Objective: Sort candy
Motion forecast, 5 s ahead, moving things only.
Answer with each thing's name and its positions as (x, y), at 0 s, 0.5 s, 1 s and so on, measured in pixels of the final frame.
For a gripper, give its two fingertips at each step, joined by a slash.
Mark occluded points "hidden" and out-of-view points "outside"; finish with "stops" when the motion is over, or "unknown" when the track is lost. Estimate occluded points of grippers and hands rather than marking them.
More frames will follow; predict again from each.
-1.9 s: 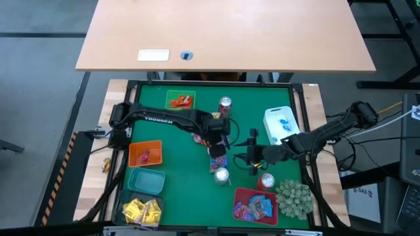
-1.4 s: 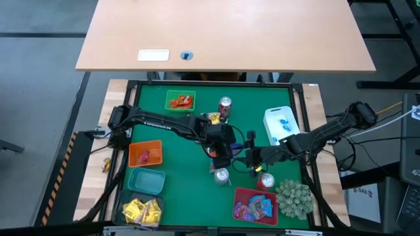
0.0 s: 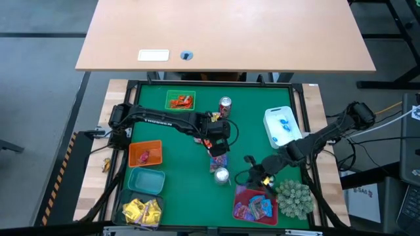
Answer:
purple candy packet: (241, 189) (252, 205) (252, 208) stops
robot's left gripper: (220, 134)/(220, 134) (219, 131)/(219, 131) (206, 121)/(207, 126) (190, 122)/(191, 127) (182, 129)/(183, 134) (182, 122)/(184, 126) (184, 117)/(186, 121) (185, 118)/(187, 122) (185, 120)/(186, 122) (190, 124)/(190, 125) (189, 145)/(189, 146)
robot's right gripper: (245, 189)/(245, 189) (259, 208)/(259, 208) (261, 210)/(259, 206) (261, 211)/(258, 205) (253, 189)/(250, 183) (242, 154)/(241, 147) (244, 148)/(244, 142) (244, 148)/(244, 142) (244, 148)/(244, 142) (243, 144)/(243, 139) (243, 140)/(244, 134)

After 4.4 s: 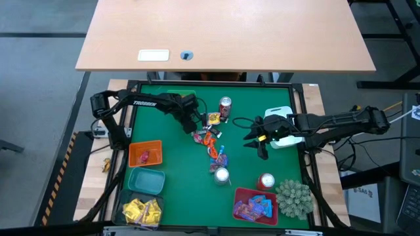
robot's left gripper: (189, 122)/(189, 122) (188, 140)/(188, 141) (171, 159)/(171, 159) (152, 178)/(152, 179) (142, 185)/(143, 186) (155, 172)/(159, 177) (180, 147)/(183, 152) (192, 138)/(193, 143) (199, 140)/(199, 145) (198, 138)/(198, 141) (196, 139)/(196, 139)
robot's right gripper: (244, 146)/(244, 140) (243, 141)/(244, 135) (238, 141)/(238, 135) (227, 137)/(228, 131) stops

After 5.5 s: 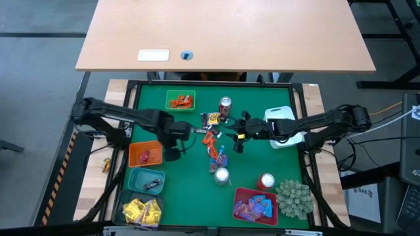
brown chocolate bar with silver ends: (215, 132) (215, 132) (215, 132) (215, 132) (215, 132) (215, 132) (214, 130) (207, 131) (206, 127) (207, 128) (205, 134)
robot's left gripper: (174, 146)/(174, 146) (153, 153)/(153, 153) (143, 153)/(145, 156) (147, 154)/(150, 157) (151, 155)/(153, 158) (154, 153)/(156, 157) (173, 149)/(175, 152) (195, 138)/(198, 141) (204, 130)/(206, 132) (204, 132)/(207, 134) (202, 144)/(204, 147)
robot's right gripper: (225, 134)/(227, 128) (222, 131)/(224, 126) (219, 132)/(221, 127) (219, 129)/(221, 124) (218, 134)/(220, 130) (218, 133)/(219, 132) (217, 133)/(217, 133) (210, 136)/(210, 136) (207, 132)/(207, 132) (206, 133)/(206, 133) (207, 140)/(207, 140)

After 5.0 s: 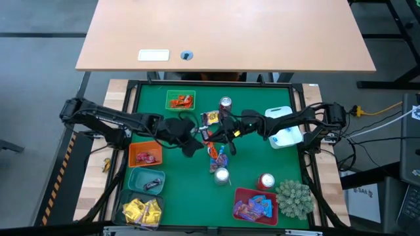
brown chocolate bar with silver ends: (205, 134) (204, 142) (203, 142) (202, 144) (200, 147) (198, 150) (183, 161) (168, 173) (154, 184) stops
robot's left gripper: (202, 144)/(204, 147) (199, 149)/(201, 151) (201, 146)/(203, 149) (205, 144)/(208, 148) (206, 144)/(207, 146) (199, 151)/(200, 152) (155, 178)/(156, 180) (144, 180)/(146, 183) (167, 163)/(171, 168) (197, 146)/(201, 149) (209, 146)/(213, 148)
robot's right gripper: (207, 140)/(207, 140) (206, 149)/(206, 149) (206, 148)/(206, 148) (206, 148)/(206, 148) (206, 148)/(206, 148) (207, 152)/(205, 146) (209, 148)/(208, 141) (209, 142)/(210, 136) (212, 143)/(213, 138) (215, 142)/(215, 136) (220, 136)/(221, 130)

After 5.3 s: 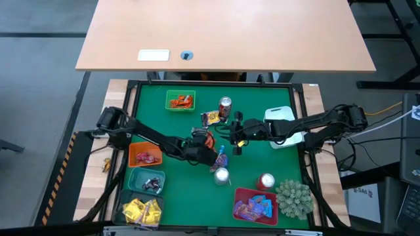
orange candy packet: (213, 152) (213, 151) (209, 135) (196, 110) (184, 102) (180, 104) (180, 104) (180, 104) hidden hidden (180, 100)
dark brown chocolate bar: (222, 119) (222, 119) (222, 119) (222, 119) (222, 119) hidden hidden hidden hidden (216, 120) (213, 125)
robot's left gripper: (209, 148)/(213, 150) (210, 150)/(211, 150) (210, 142)/(210, 142) (194, 110)/(194, 110) (184, 92)/(184, 92) (183, 93)/(185, 94) (182, 92)/(185, 95) (182, 92)/(186, 95) (185, 96)/(188, 99) (195, 112)/(197, 114) (204, 125)/(205, 129)
robot's right gripper: (220, 136)/(221, 129) (220, 134)/(221, 128) (221, 126)/(222, 120) (223, 127)/(224, 121) (223, 128)/(224, 122) (224, 125)/(226, 120) (222, 124)/(224, 119) (222, 123)/(224, 118) (223, 121)/(223, 121) (222, 123)/(222, 122) (217, 130)/(217, 130)

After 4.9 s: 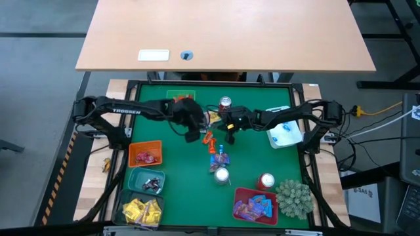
dark brown chocolate bar: (213, 125) (212, 127) (211, 127) (210, 128) (199, 134) hidden hidden hidden hidden (152, 183) (152, 183)
robot's left gripper: (204, 123)/(205, 127) (205, 128)/(205, 135) (204, 127)/(205, 134) (204, 129)/(204, 129) (196, 139)/(196, 139) (152, 170)/(152, 170) (143, 176)/(144, 178) (149, 169)/(151, 172) (150, 168)/(152, 172) stops
robot's right gripper: (218, 128)/(218, 128) (213, 133)/(213, 132) (211, 131)/(211, 131) (210, 131)/(210, 130) (211, 134)/(211, 130) (214, 136)/(214, 131) (213, 135)/(214, 130) (215, 138)/(216, 133) (216, 141)/(216, 136) stops

